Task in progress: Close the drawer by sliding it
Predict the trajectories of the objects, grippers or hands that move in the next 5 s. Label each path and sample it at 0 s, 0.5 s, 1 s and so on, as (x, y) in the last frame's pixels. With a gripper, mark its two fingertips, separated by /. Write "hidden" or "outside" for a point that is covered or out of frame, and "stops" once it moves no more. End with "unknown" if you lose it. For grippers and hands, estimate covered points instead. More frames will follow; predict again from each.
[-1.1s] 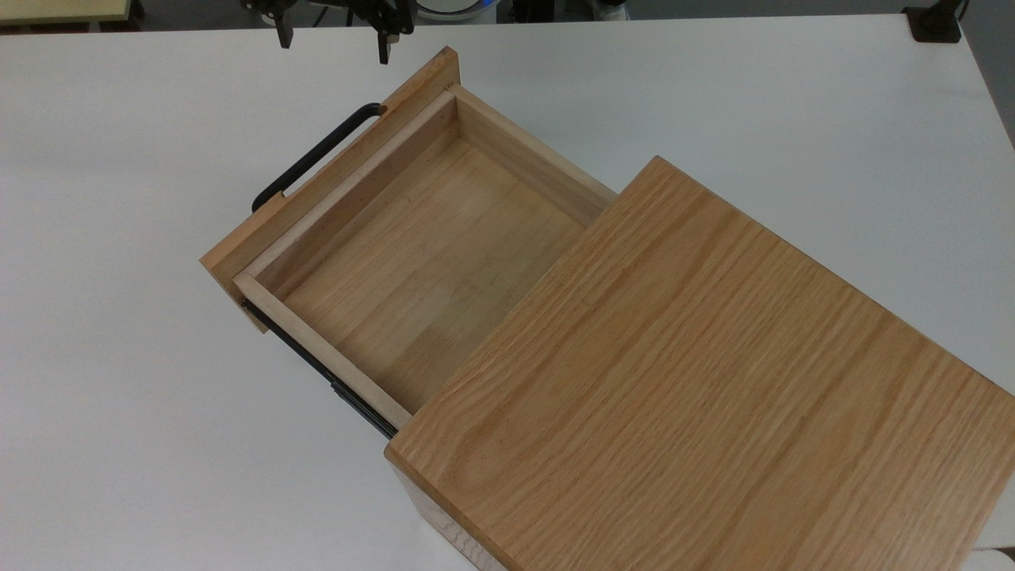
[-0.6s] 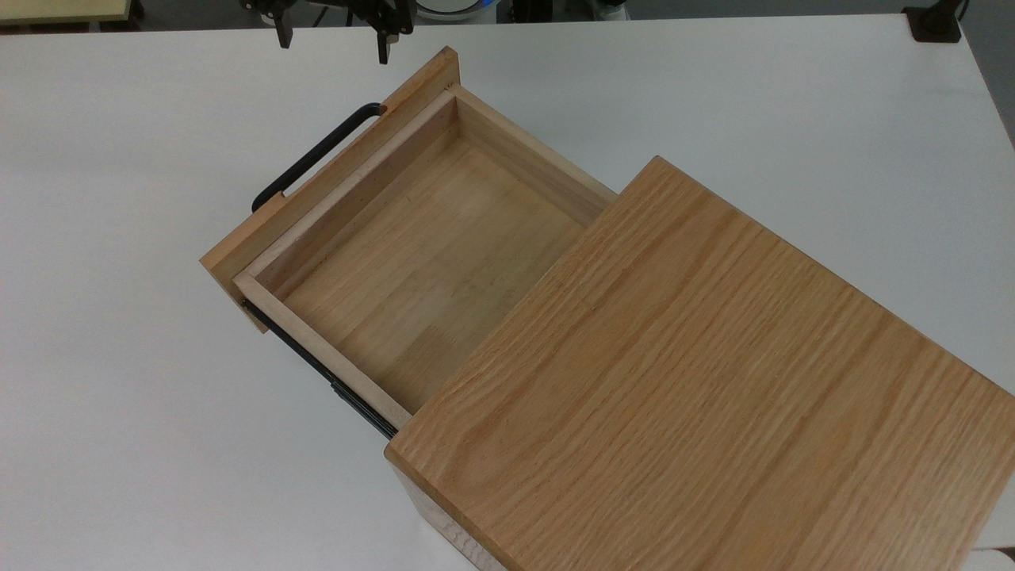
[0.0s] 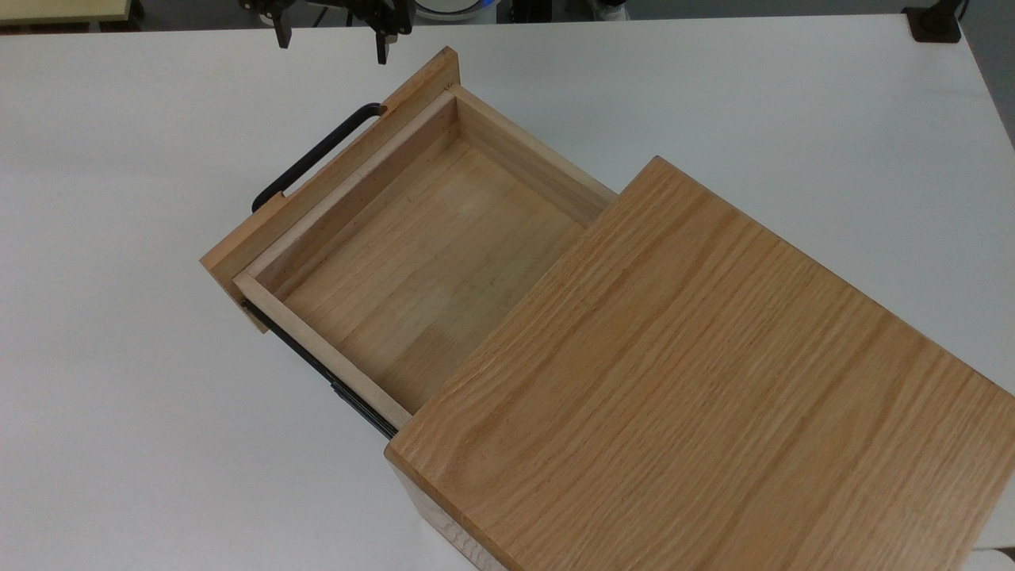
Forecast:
wooden drawer with black handle: (441, 262) (441, 262) (441, 262) (441, 262) (441, 262) (457, 274) (495, 304) (555, 352) (611, 397) (634, 416) (634, 416)
gripper: (293, 46)/(380, 60) (276, 51)/(365, 52) (250, 82)/(314, 81) (282, 123)/(288, 125) (309, 145)/(309, 145) (319, 176)/(319, 176) (351, 208)/(352, 208) (398, 254)/(398, 254) (458, 298)/(458, 299) (476, 316)/(477, 316) (431, 281)/(433, 282)

